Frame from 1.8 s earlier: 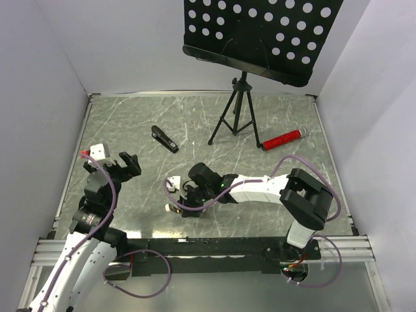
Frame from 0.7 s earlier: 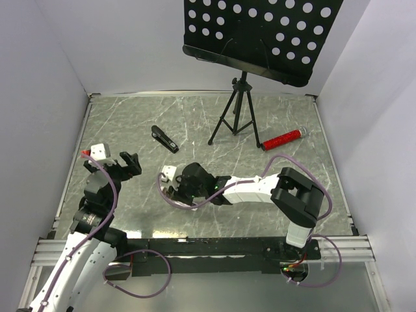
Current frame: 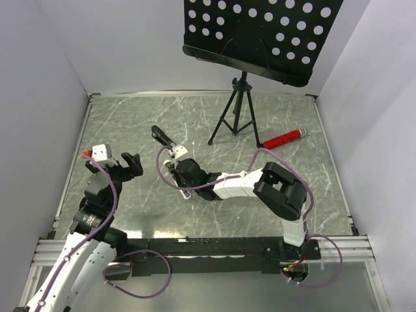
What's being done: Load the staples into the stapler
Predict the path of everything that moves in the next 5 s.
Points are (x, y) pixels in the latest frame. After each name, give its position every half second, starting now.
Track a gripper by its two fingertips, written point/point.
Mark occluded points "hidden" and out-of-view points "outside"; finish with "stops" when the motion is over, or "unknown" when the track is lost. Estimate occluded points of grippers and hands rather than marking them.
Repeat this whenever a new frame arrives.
robot's left gripper: (114, 159)/(137, 154) (116, 159)/(139, 155) (116, 159)/(139, 155) (116, 159)/(138, 153) (114, 152)/(137, 145) stops
robot's right gripper: (175, 176)/(176, 175) (178, 174)/(180, 174) (177, 172)/(190, 168) (192, 176)/(213, 172) (201, 179)/(217, 177) (199, 182)/(205, 181) (203, 184)/(206, 184) (203, 185)/(206, 184) (200, 184)/(205, 183) (203, 183)/(204, 183) (208, 184)/(209, 183)

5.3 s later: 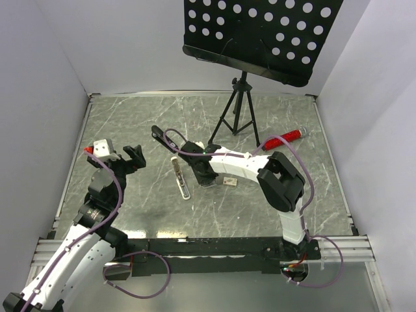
robot's right gripper: (207, 183)/(208, 182) (205, 181)/(207, 180) (210, 197)/(211, 197) (212, 208)/(214, 207) (210, 210)/(217, 207) (208, 206)/(214, 203) (209, 208)/(213, 206) (211, 207)/(213, 207) (199, 191)/(201, 190) (184, 179)/(185, 178) (180, 178)/(182, 177)

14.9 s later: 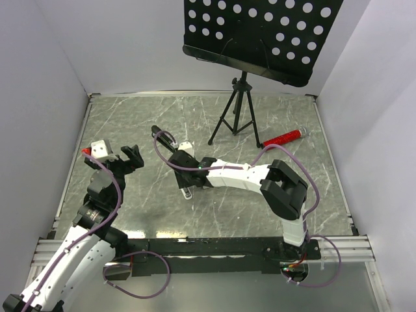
robot's left gripper: (112, 152)/(136, 145) (122, 151)/(145, 147) (129, 156)/(151, 153) (137, 163)/(158, 159) (144, 162)/(164, 158) (156, 160)/(172, 158) (160, 160)/(171, 159) (165, 159)/(170, 159) (172, 161)/(176, 161) (181, 179)/(185, 179) (150, 166)/(163, 162)
robot's right gripper: (182, 182)/(190, 179) (187, 187)/(199, 181) (180, 199)/(192, 189) (185, 198)/(195, 191) (188, 192)/(195, 188) (189, 192)/(194, 188) (189, 192)/(194, 188) (189, 193)/(194, 188) (189, 192)/(194, 188) (188, 193)/(193, 189) (191, 200)/(199, 192)

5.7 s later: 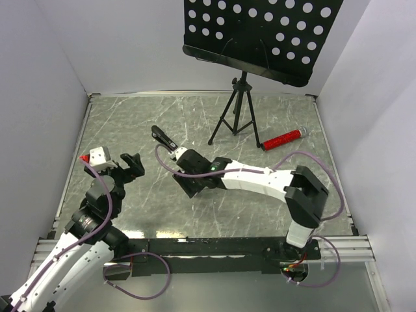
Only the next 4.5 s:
white stapler: hidden (188, 186) (188, 186) (188, 186) (190, 188) (217, 178) (260, 170) (278, 175) stops
robot's left gripper: (114, 161)/(137, 154) (114, 161)/(139, 155) (115, 160)/(140, 155) (115, 160)/(140, 154) (115, 160)/(140, 154) (115, 160)/(139, 154) (114, 160)/(139, 154) (119, 164)/(142, 156) (136, 159)/(157, 149) (149, 137)/(166, 124)
robot's right gripper: (187, 191)/(197, 183) (186, 190)/(193, 183) (190, 191)/(193, 187) (189, 191)/(193, 188) (191, 192)/(195, 188) (210, 174)/(215, 171) (262, 174)/(268, 174) (276, 177)/(281, 178) (270, 164)/(286, 169) (265, 161)/(285, 166)

